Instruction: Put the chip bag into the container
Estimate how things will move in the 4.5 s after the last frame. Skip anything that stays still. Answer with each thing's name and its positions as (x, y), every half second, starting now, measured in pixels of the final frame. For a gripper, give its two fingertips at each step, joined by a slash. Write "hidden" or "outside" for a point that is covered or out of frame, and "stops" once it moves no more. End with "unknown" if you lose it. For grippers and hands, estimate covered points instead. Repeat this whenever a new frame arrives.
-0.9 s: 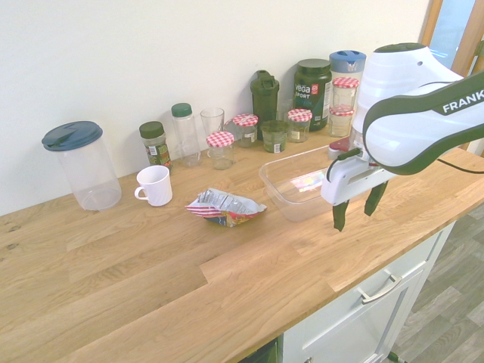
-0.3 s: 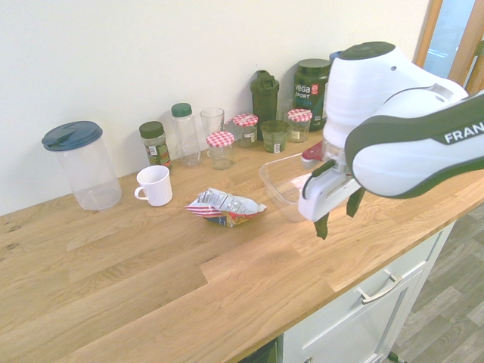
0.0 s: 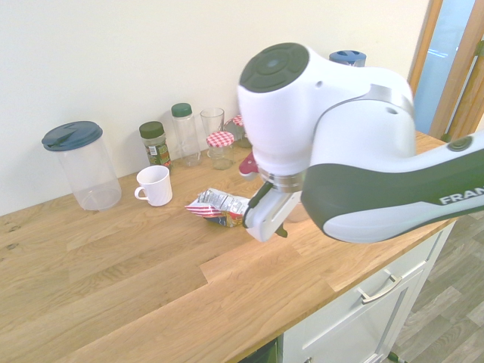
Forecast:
chip bag: (225, 209) (225, 209) hidden hidden hidden hidden (258, 135) (312, 141) (337, 160) (337, 167)
robot gripper: (285, 236)/(305, 212) (249, 231)/(259, 207) (227, 225)/(232, 200) (230, 225)/(233, 201) (231, 221)/(233, 206) (229, 213)/(230, 205) (267, 147)/(270, 142) (327, 134)/(329, 129) (346, 154)/(347, 149) (344, 164)/(348, 153)

